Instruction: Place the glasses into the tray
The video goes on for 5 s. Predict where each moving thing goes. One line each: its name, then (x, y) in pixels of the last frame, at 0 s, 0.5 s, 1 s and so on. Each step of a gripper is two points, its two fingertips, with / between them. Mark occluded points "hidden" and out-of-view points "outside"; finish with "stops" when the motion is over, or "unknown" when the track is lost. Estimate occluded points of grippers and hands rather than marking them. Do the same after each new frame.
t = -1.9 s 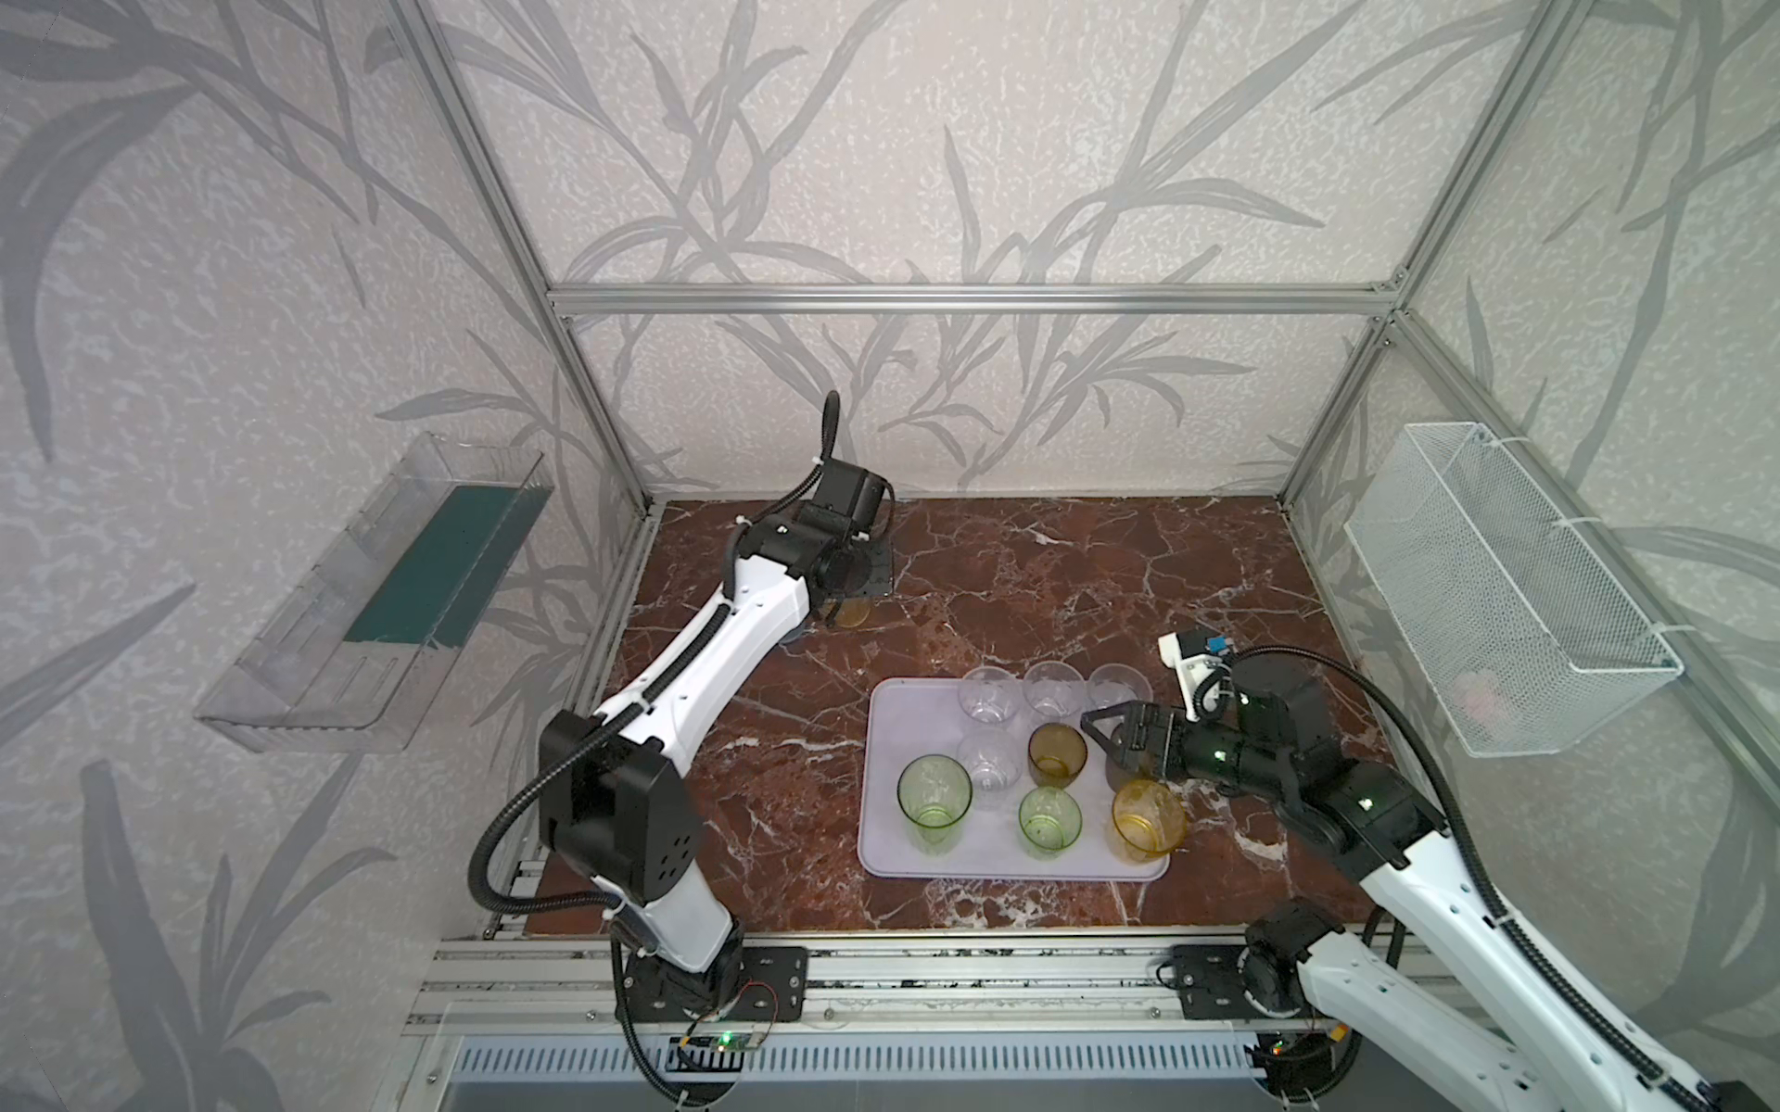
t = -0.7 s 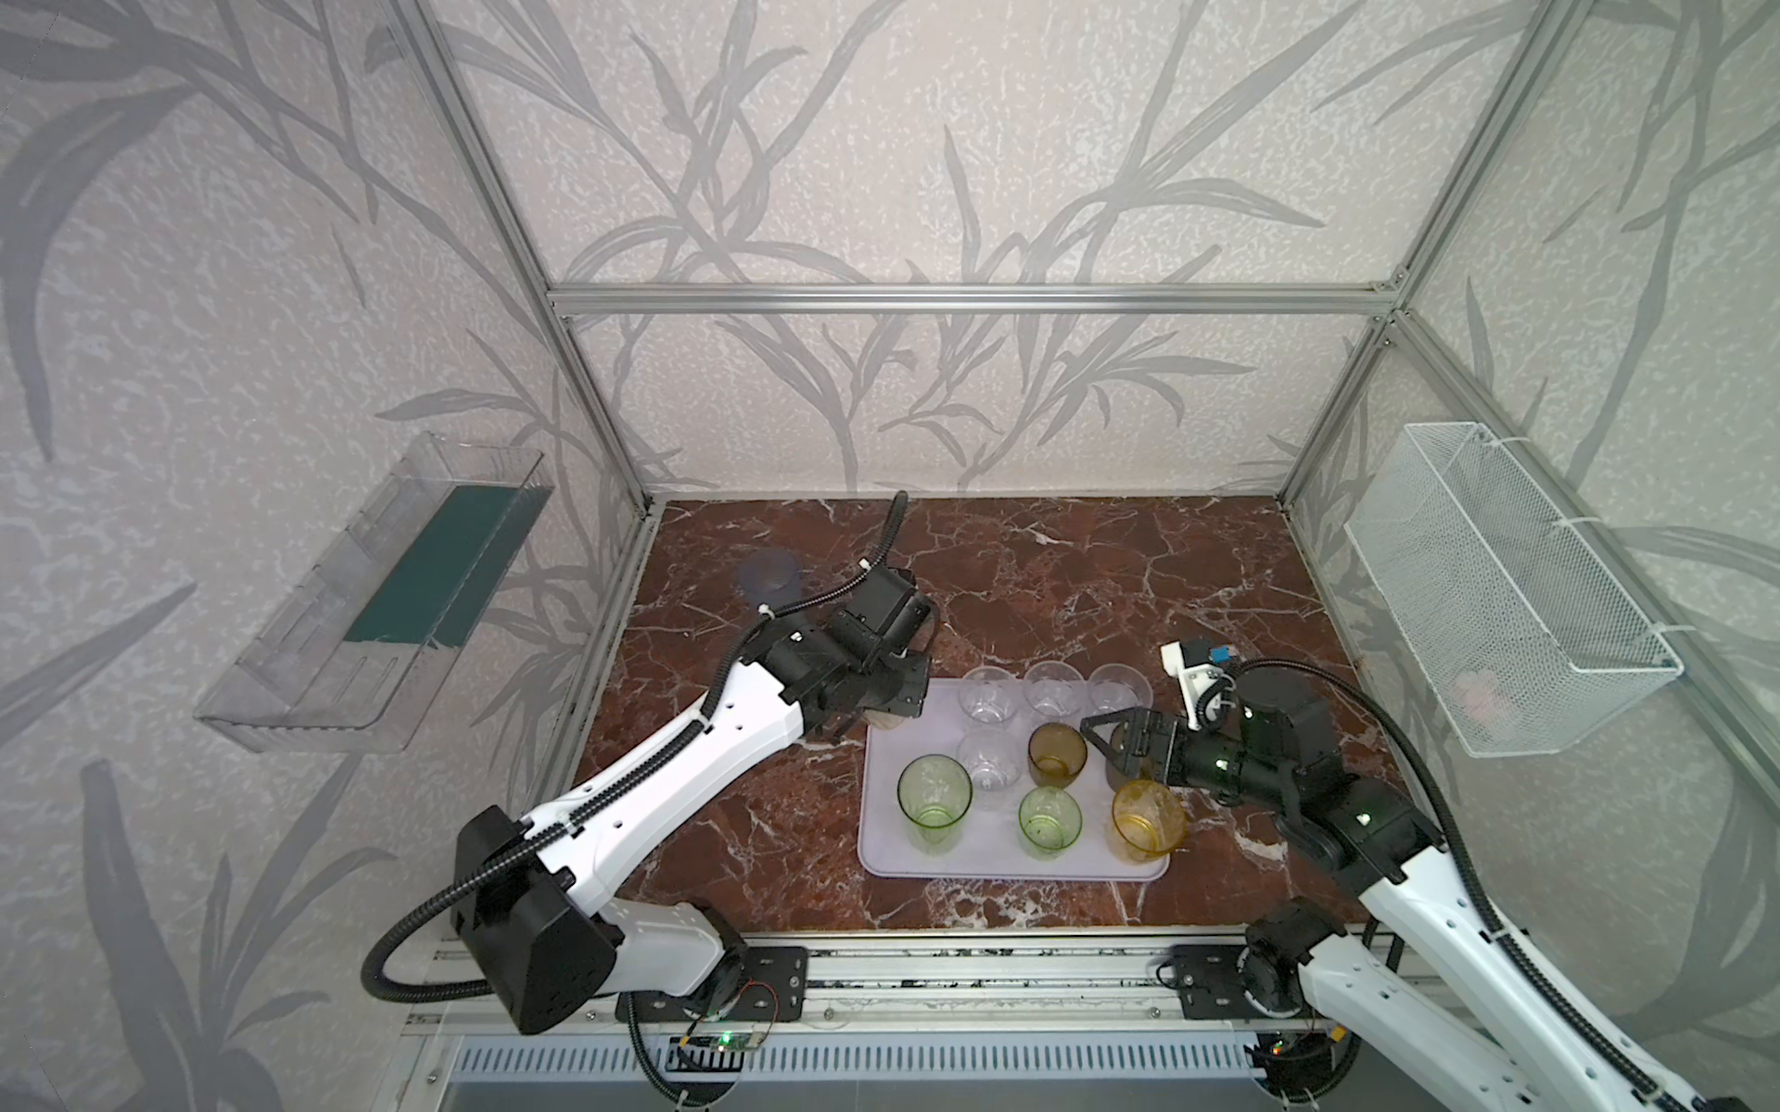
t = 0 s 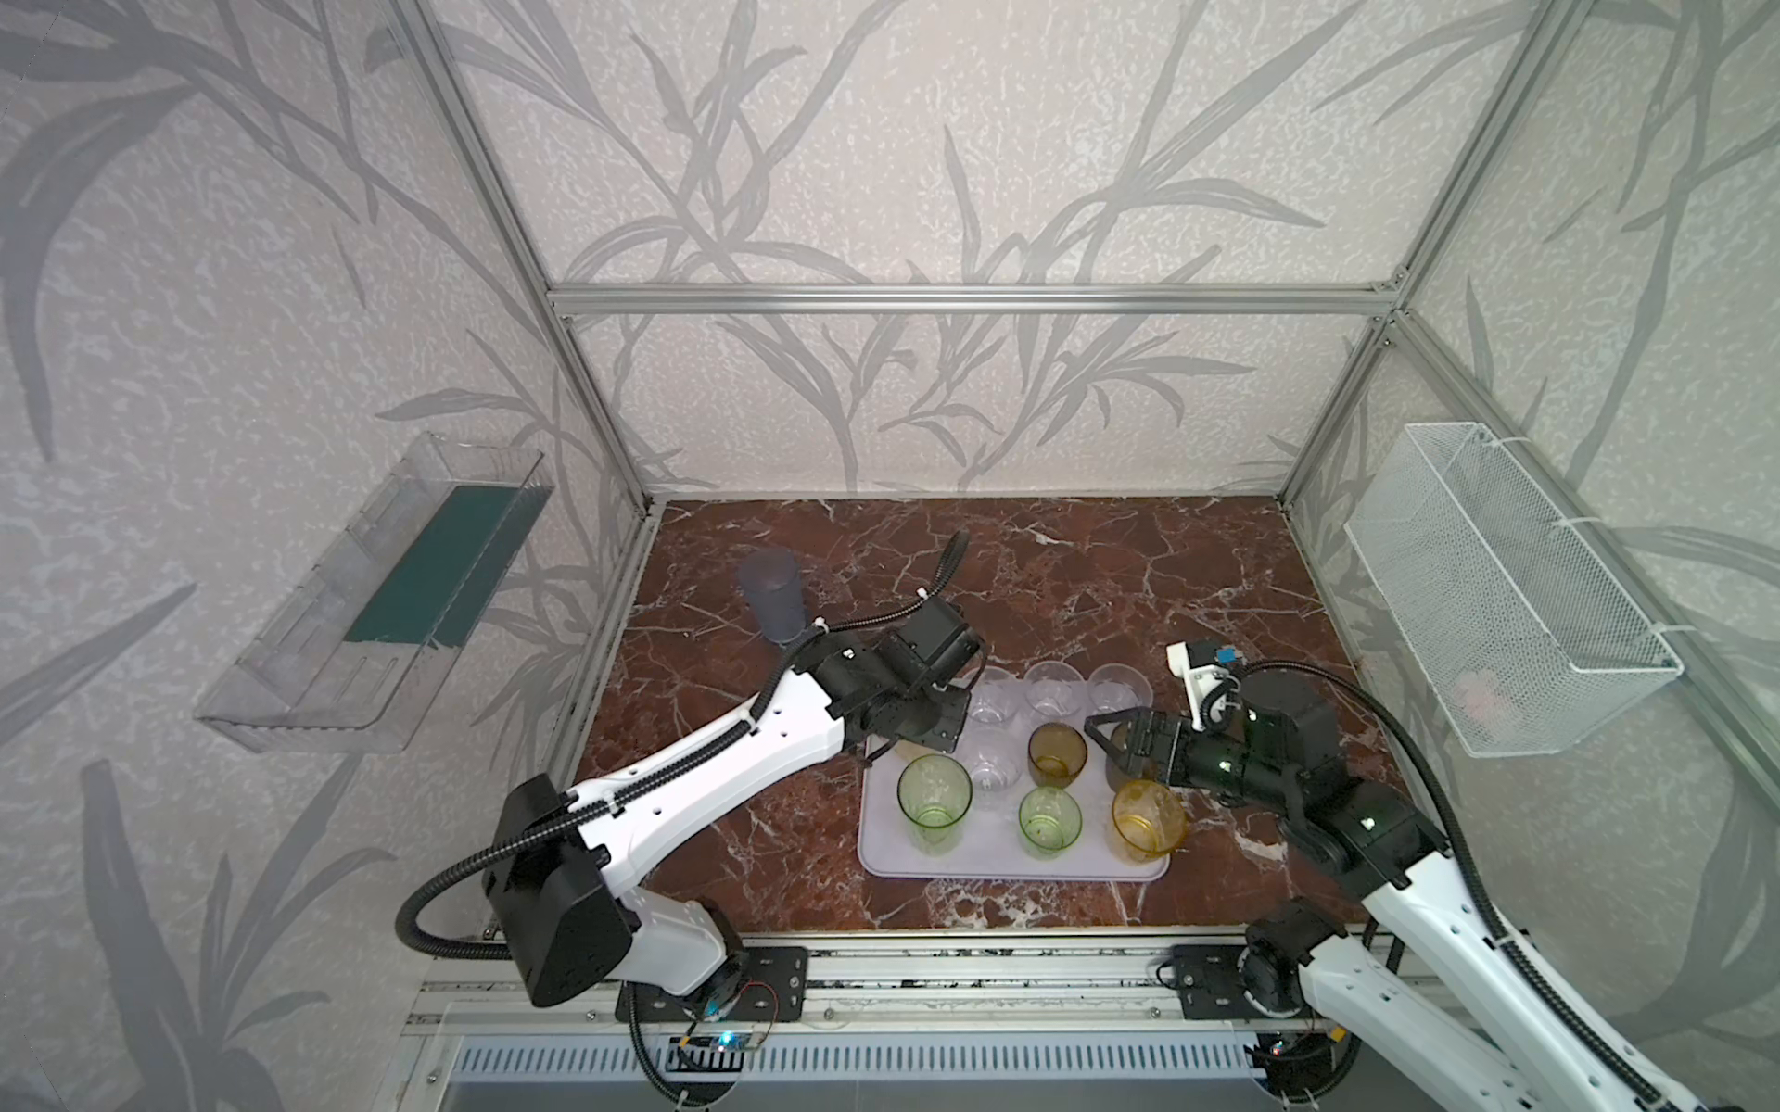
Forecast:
robot's left gripper: (938, 717)/(940, 717) (946, 735)/(948, 736) (944, 738)/(952, 741) (911, 710)/(982, 738) (891, 641)/(967, 661) (804, 601)/(880, 600) (761, 601)/(811, 593) (788, 572)/(818, 568) stops

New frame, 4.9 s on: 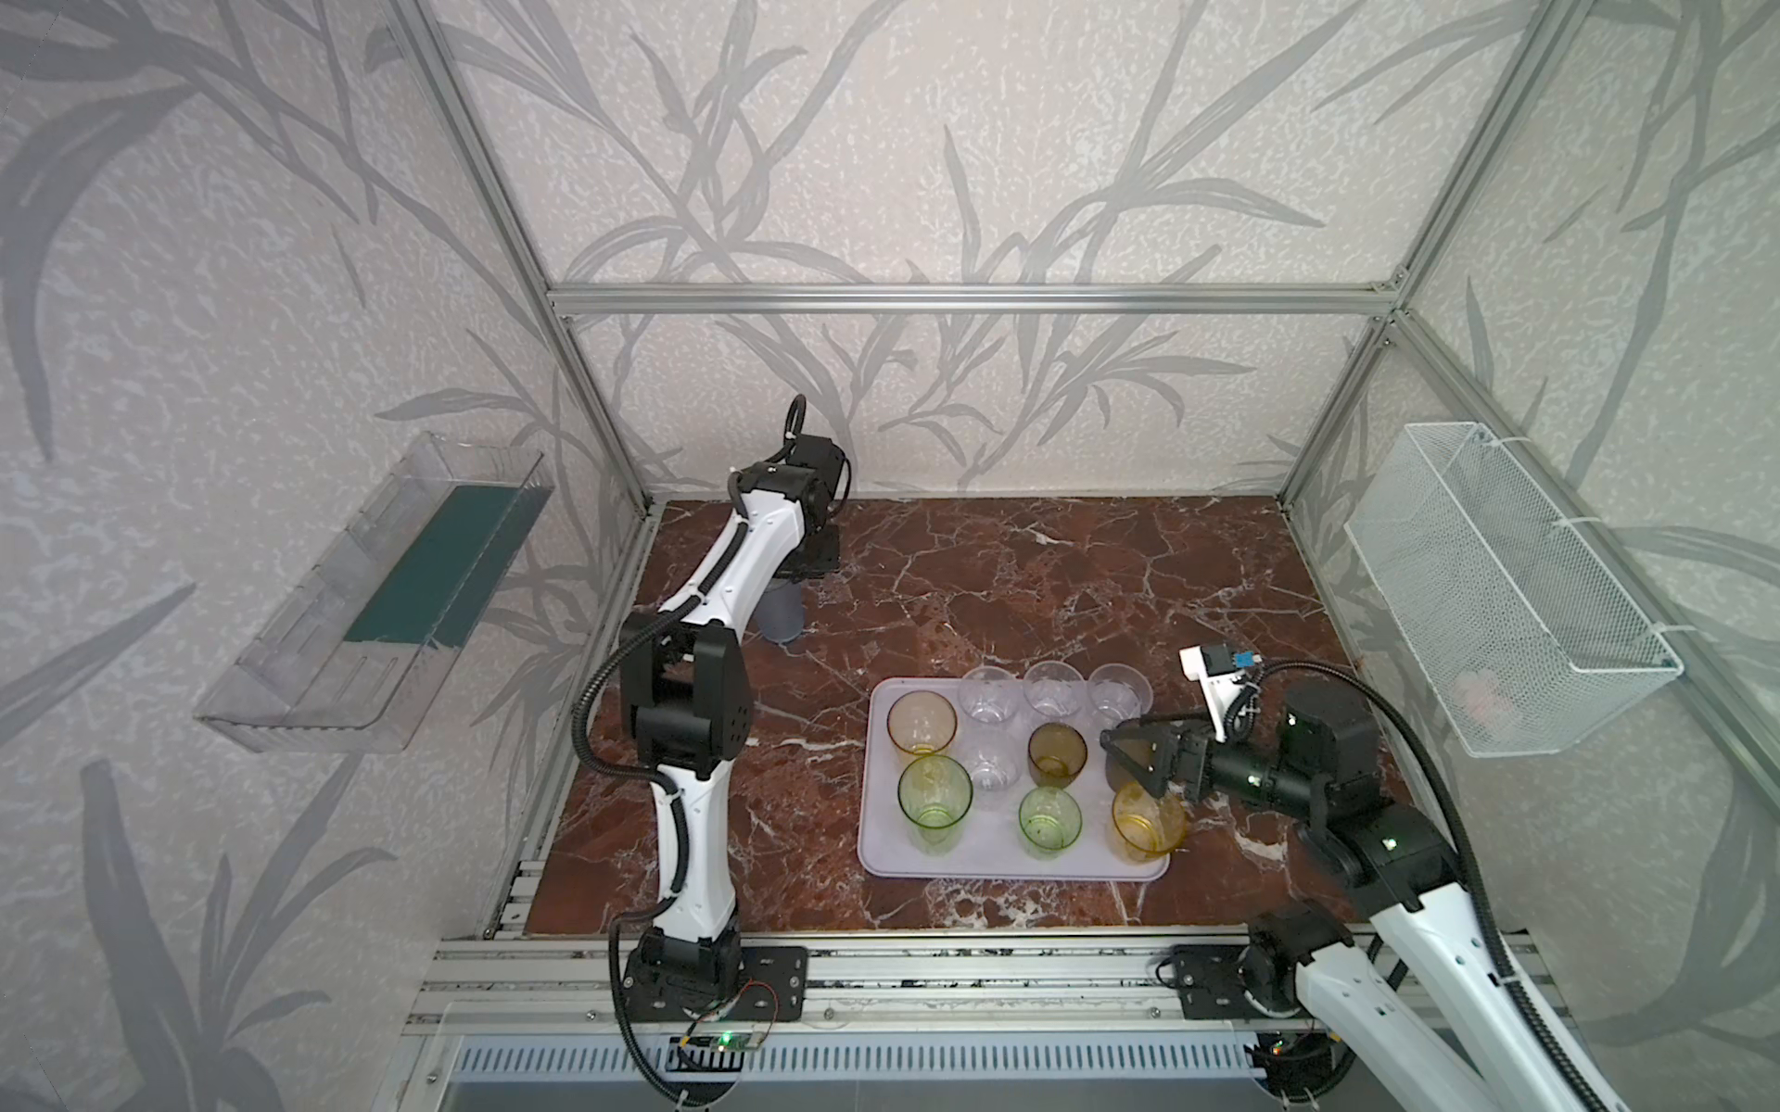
frosted blue glass: (773, 598) (768, 600) (795, 620) (819, 638) (845, 653) (877, 665) (903, 671) (917, 673) stops
robot's left gripper: (791, 570)/(806, 571) (794, 577)/(795, 577) (830, 588)/(833, 588) (847, 620)/(850, 620) (877, 627)/(879, 627) (913, 641)/(915, 641) (940, 659)/(942, 660) (951, 664)/(953, 664) (950, 668)/(952, 668) (938, 665)/(963, 671) (910, 641)/(982, 657)
robot's right gripper: (1102, 737)/(1139, 722) (1103, 738)/(1142, 725) (1103, 736)/(1143, 727) (1123, 728)/(1170, 713) (1121, 726)/(1168, 714) (1121, 727)/(1169, 716) (1121, 727)/(1169, 717) (1121, 730)/(1169, 722) stops

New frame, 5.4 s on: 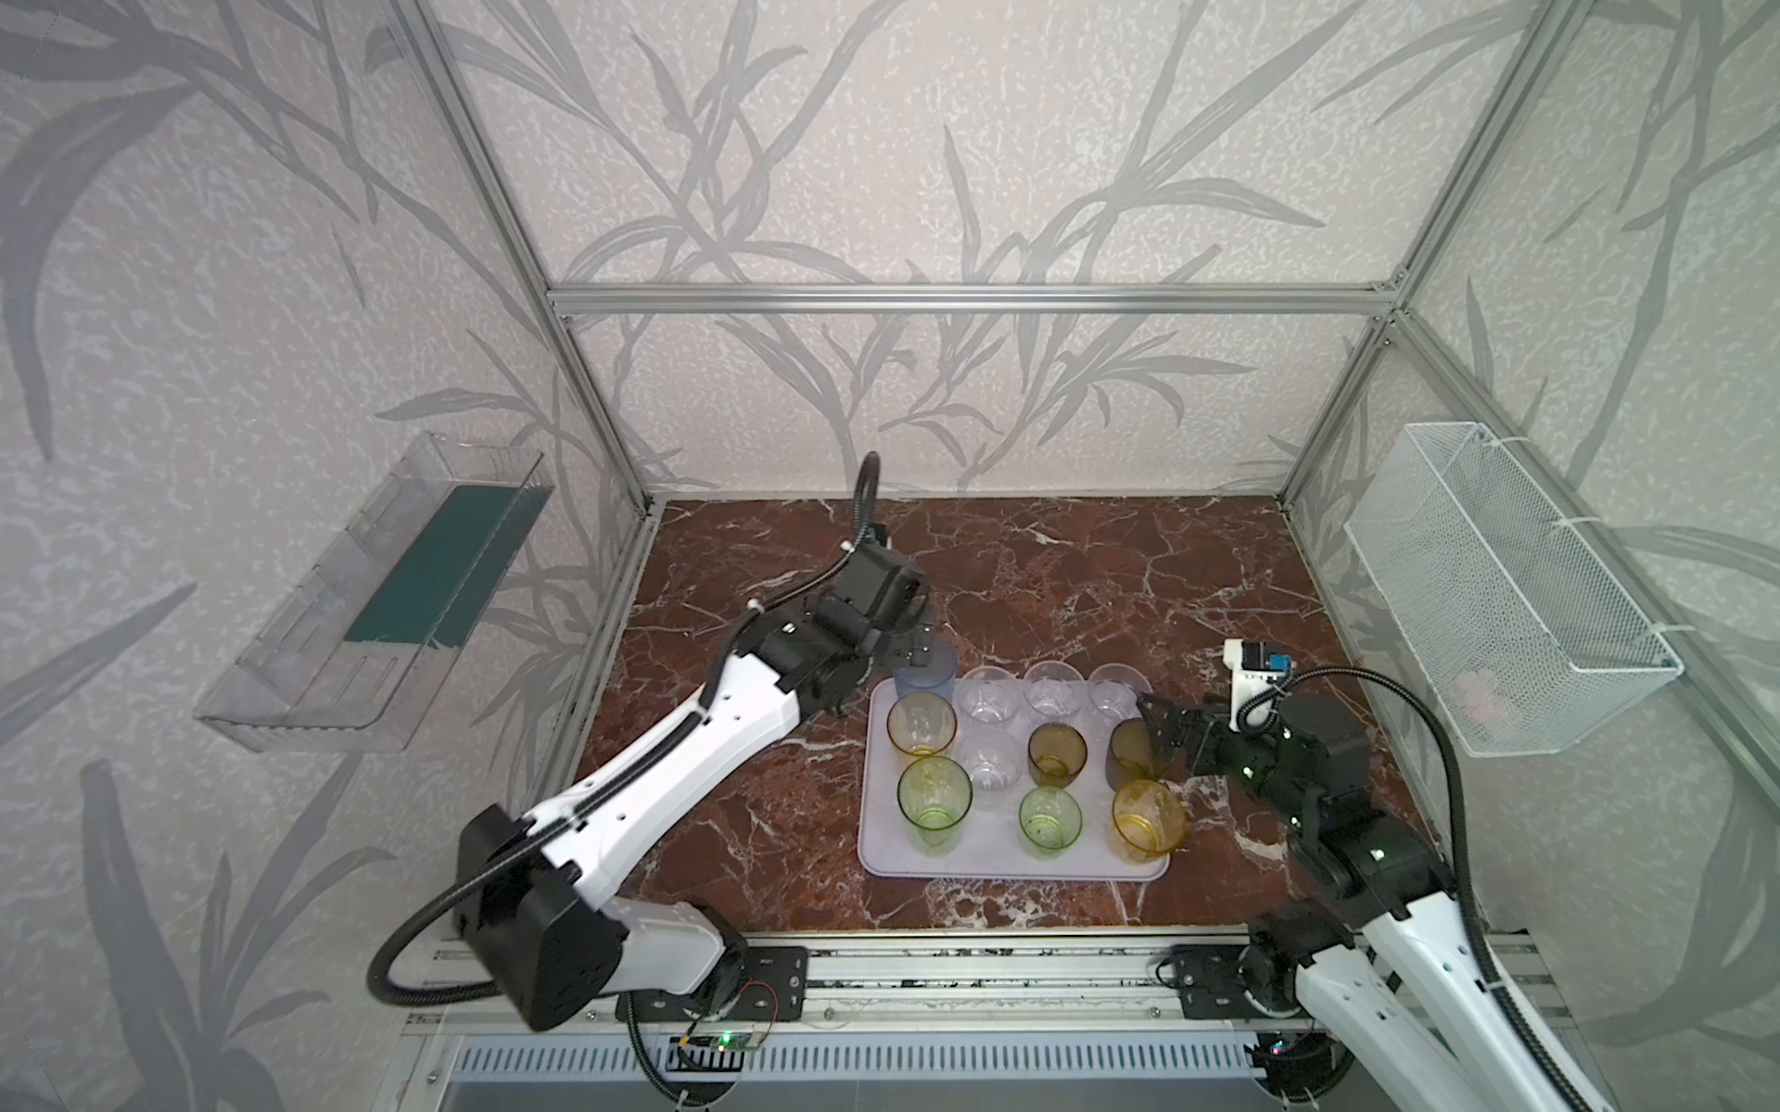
robot's left gripper: (837, 614)/(915, 620) (686, 648)/(761, 625) (662, 658)/(734, 631) (656, 655)/(729, 625) (725, 618)/(795, 595) (798, 639)/(863, 627) (809, 637)/(872, 626) stops
robot's right gripper: (1139, 698)/(1202, 698) (1175, 673)/(1252, 680) (1178, 658)/(1254, 665) (1189, 631)/(1269, 642) (1161, 676)/(1227, 679) (1140, 738)/(1186, 737) (1129, 731)/(1165, 729) (1124, 732)/(1152, 731) (1125, 744)/(1147, 743) stops

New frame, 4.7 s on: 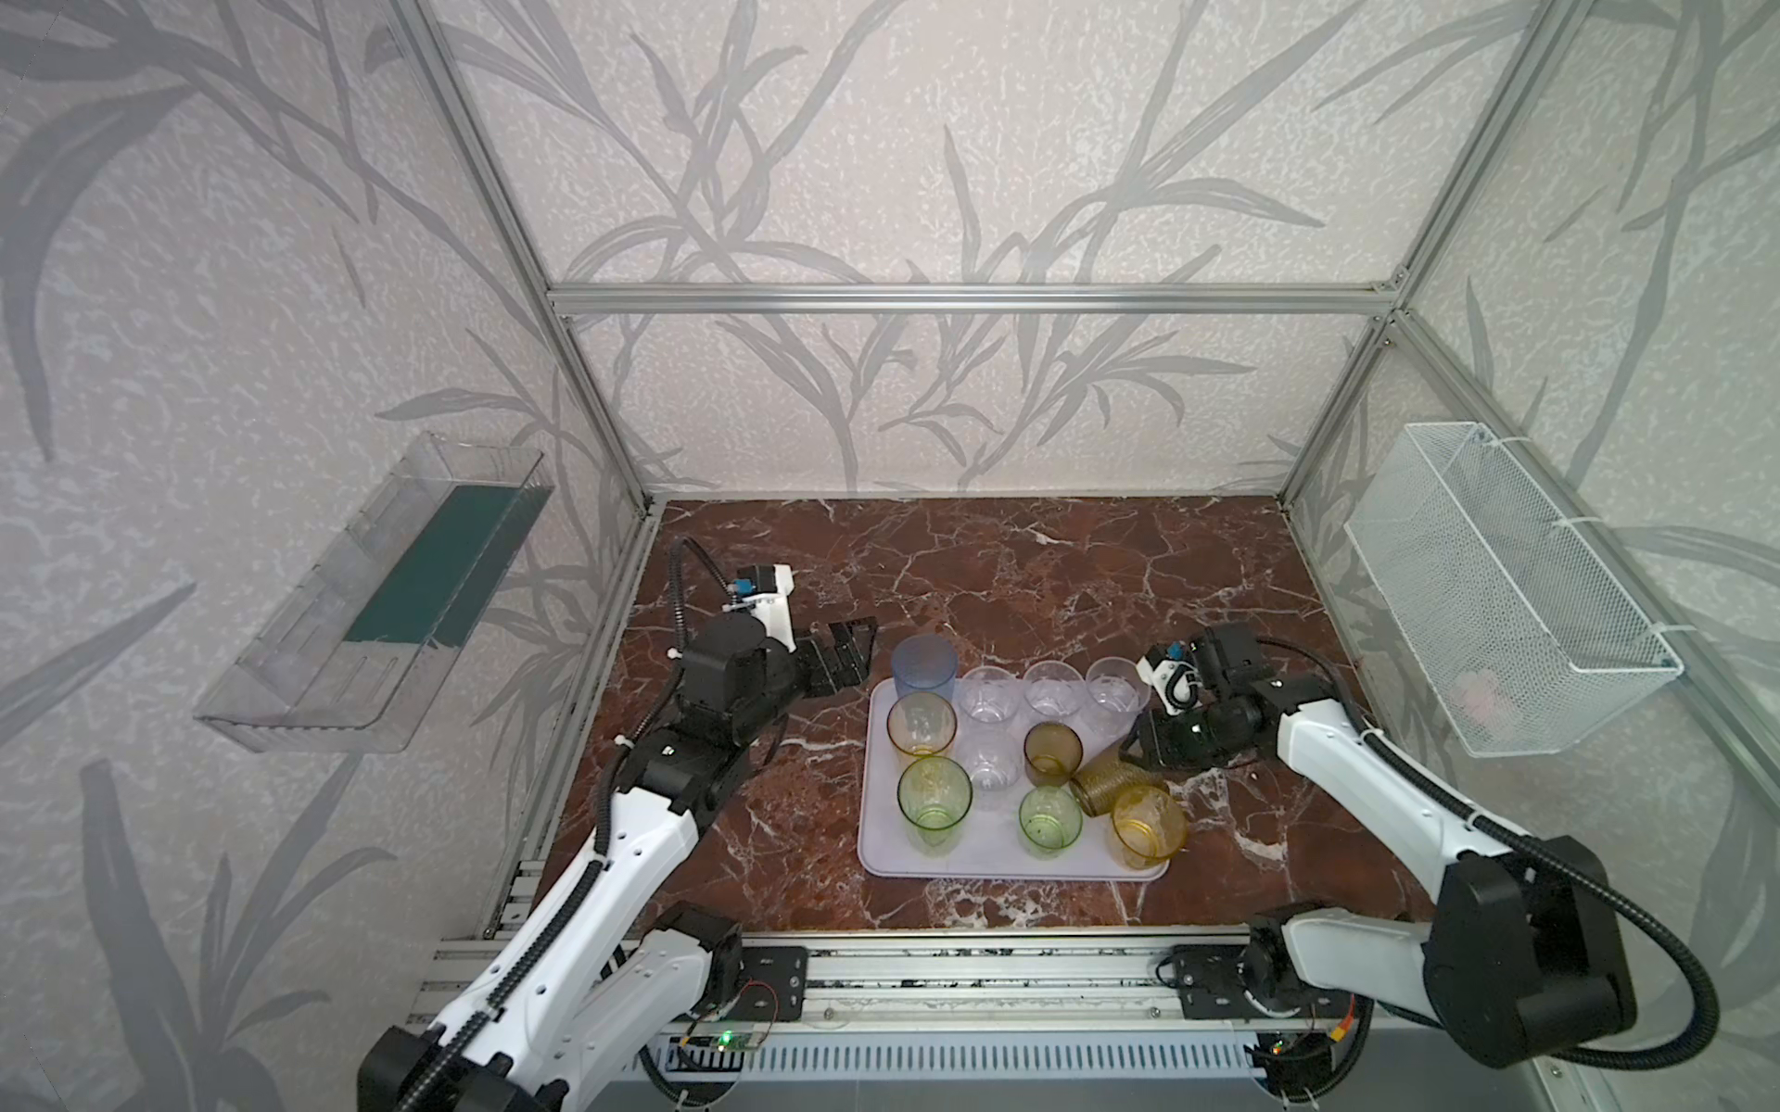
tall yellow glass: (1146, 826) (1147, 830) (1151, 833) (1150, 832) (1157, 837) (1168, 847) (1191, 849) (1248, 877) (1273, 880) (1254, 876) (1231, 877)
robot's right gripper: (1119, 755)/(1144, 756) (1120, 752)/(1137, 753) (1127, 751)/(1141, 752) (1123, 759)/(1149, 762) (1122, 759)/(1138, 762) (1129, 755)/(1139, 757) (1130, 755)/(1137, 757) (1138, 744)/(1142, 745) (1140, 729)/(1151, 731) (1144, 744)/(1177, 755) (1138, 779)/(1167, 793)

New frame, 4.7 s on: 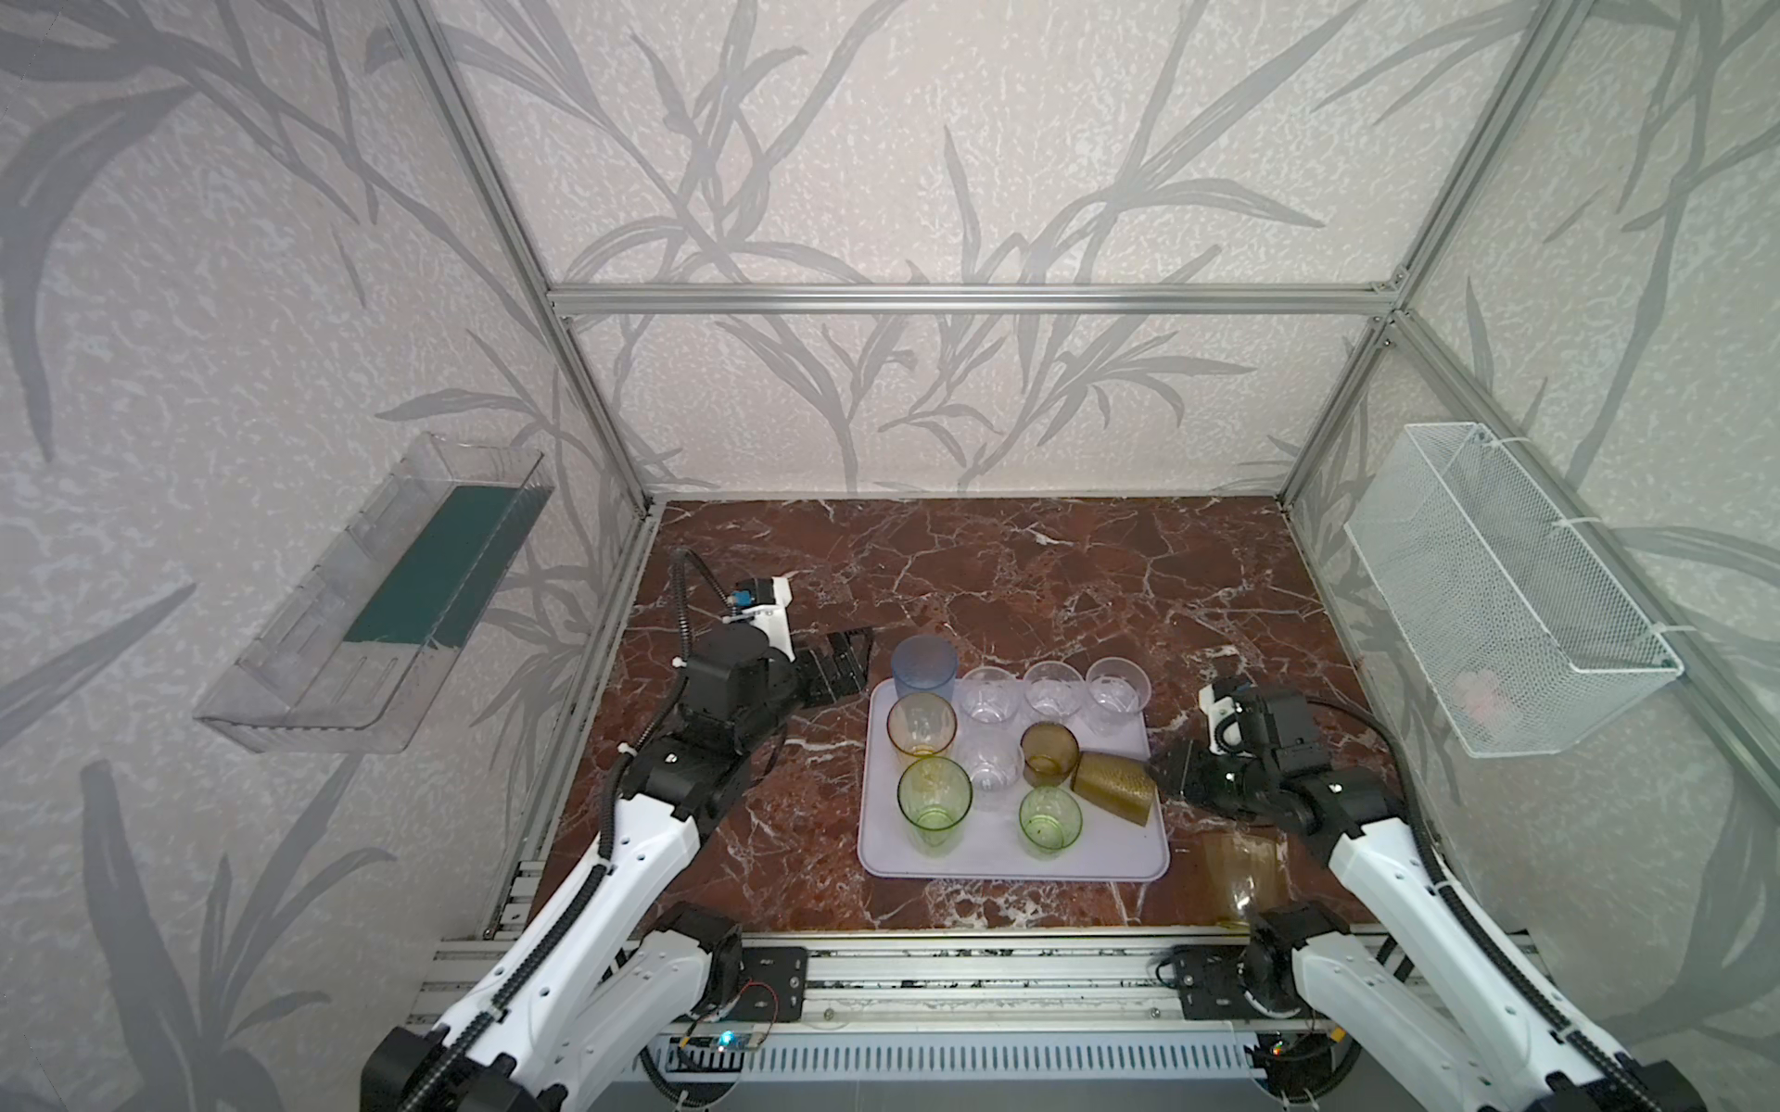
tall yellow glass: (1246, 876) (1221, 877) (1202, 879) stops
robot's right gripper: (1145, 766)/(1178, 779) (1132, 778)/(1159, 793) (1120, 770)/(1138, 781) (1129, 758)/(1139, 763) (1138, 764)/(1149, 767) (1103, 762)/(1142, 765) (1139, 749)/(1210, 758) (1177, 814)/(1262, 839) (1168, 839)/(1250, 874) stops

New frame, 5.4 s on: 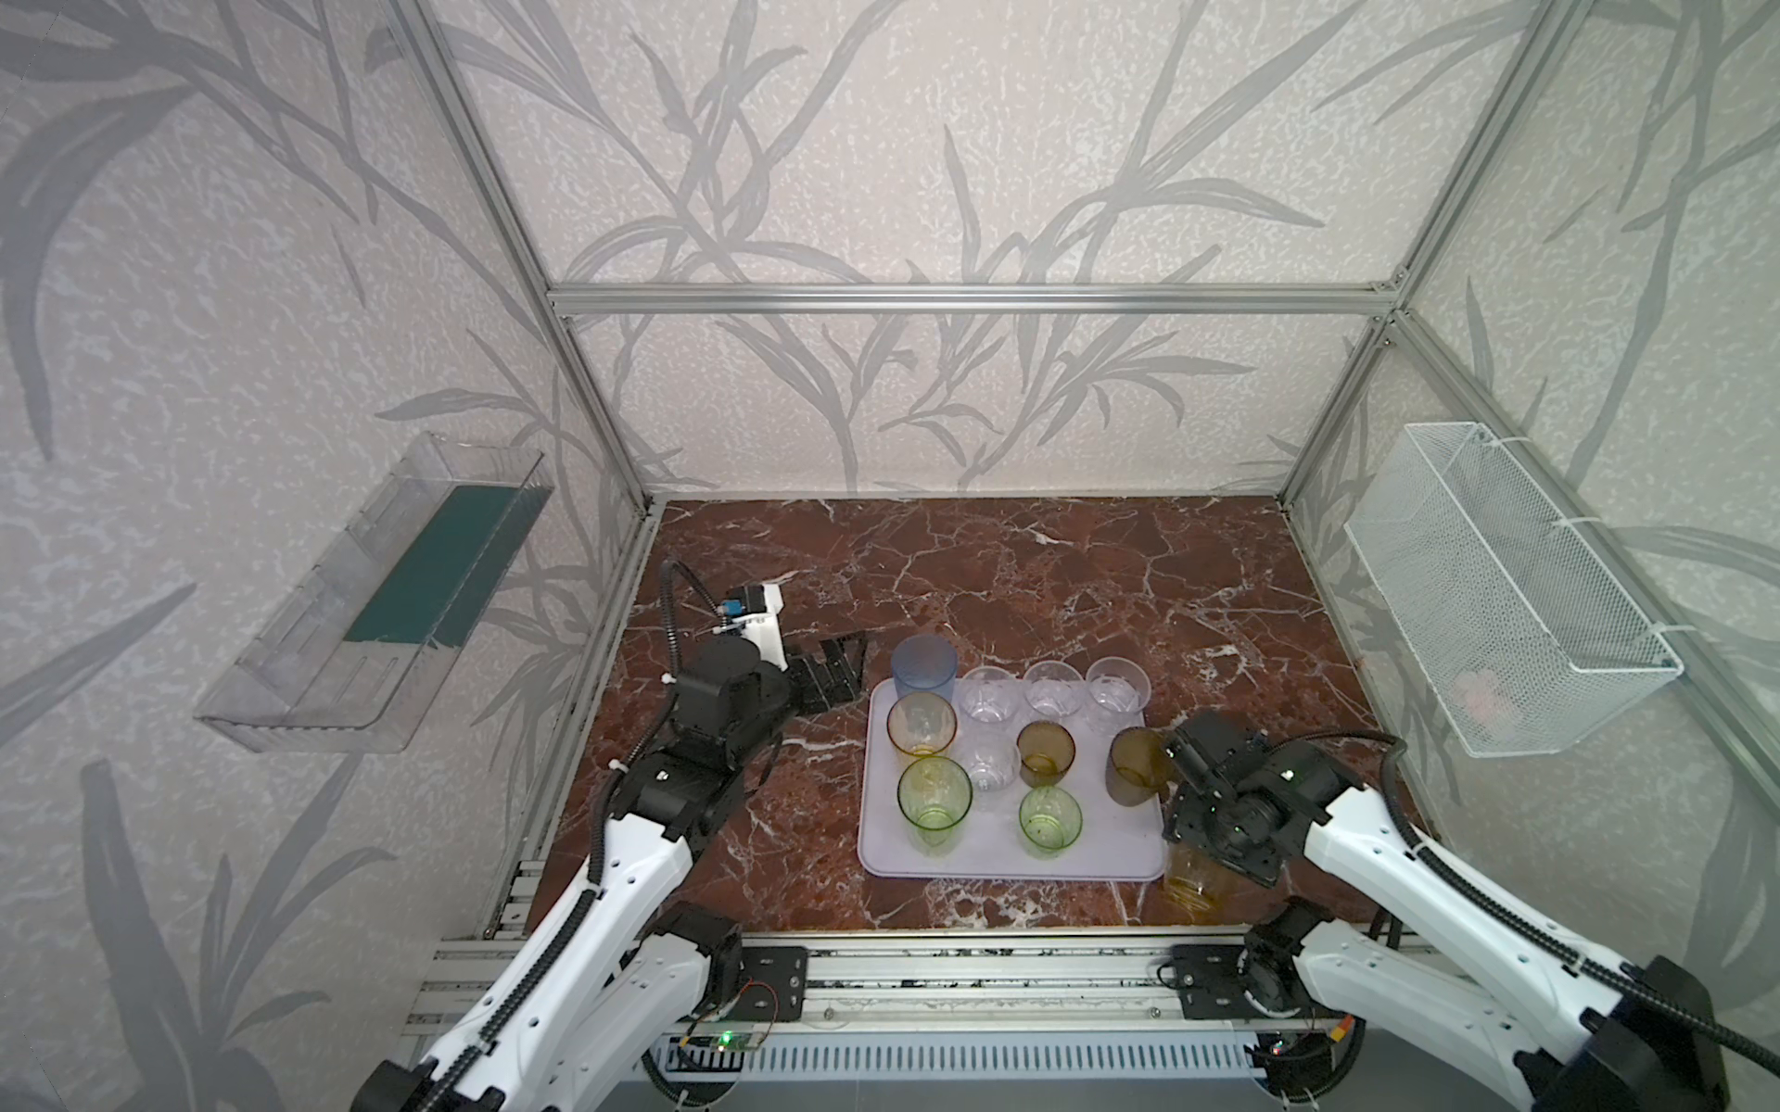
tall yellow glass: (1201, 870) (1201, 864) (1201, 858) (1207, 840) (1215, 820) (1219, 786) (1200, 699) (1133, 628) (1072, 601) (1059, 599) (1054, 600)
robot's left gripper: (803, 648)/(864, 636) (803, 650)/(864, 637) (802, 649)/(862, 637) (799, 649)/(860, 636) (798, 649)/(859, 637) (801, 650)/(862, 638) (838, 580)/(893, 566) (909, 556)/(960, 545) (984, 561)/(1021, 560) (1014, 569)/(1046, 570) (1023, 584)/(1045, 586)
robot's right gripper: (1179, 828)/(1241, 858) (1179, 806)/(1243, 836) (1173, 813)/(1239, 844) (1171, 820)/(1237, 849) (1178, 806)/(1243, 838) (1199, 754)/(1268, 782) (1175, 664)/(1244, 674) (1104, 614)/(1165, 602) (1040, 619)/(1094, 585) (1028, 623)/(1079, 584) (1026, 626)/(1077, 585)

